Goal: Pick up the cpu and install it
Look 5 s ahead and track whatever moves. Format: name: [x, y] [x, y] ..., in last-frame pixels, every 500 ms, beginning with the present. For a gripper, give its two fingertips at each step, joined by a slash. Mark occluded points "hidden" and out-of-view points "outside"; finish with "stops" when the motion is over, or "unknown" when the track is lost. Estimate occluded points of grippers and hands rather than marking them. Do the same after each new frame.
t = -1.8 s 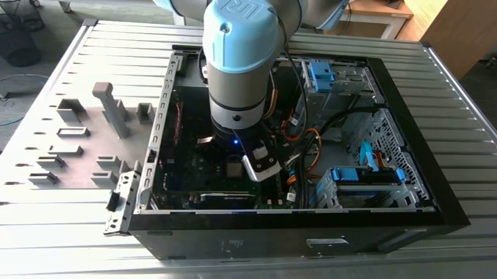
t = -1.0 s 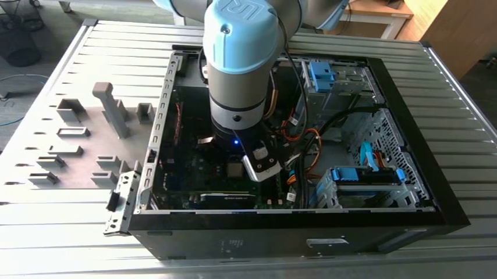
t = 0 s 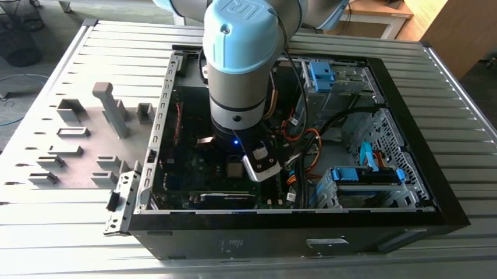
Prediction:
gripper: [247, 172]/[230, 172] [249, 172]/[228, 172] [249, 170]/[228, 170] [249, 167]/[228, 167] [249, 165]/[228, 165] [250, 164]/[228, 164] [250, 164]/[228, 164] [250, 164]/[228, 164] [250, 164]/[228, 164] [245, 164]/[233, 164] [240, 164]/[238, 164]

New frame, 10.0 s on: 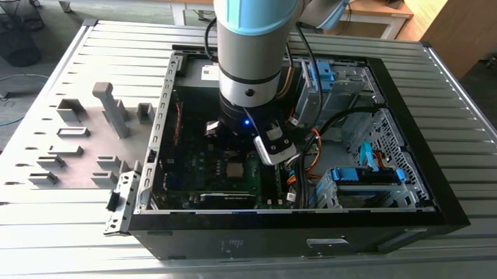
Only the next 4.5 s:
gripper: [246, 160]/[245, 160] [247, 160]/[246, 160] [247, 160]/[246, 160] [247, 159]/[247, 159] [249, 158]/[249, 158] [250, 158]/[250, 158] [252, 158]/[251, 158] [254, 158]/[254, 158] stops

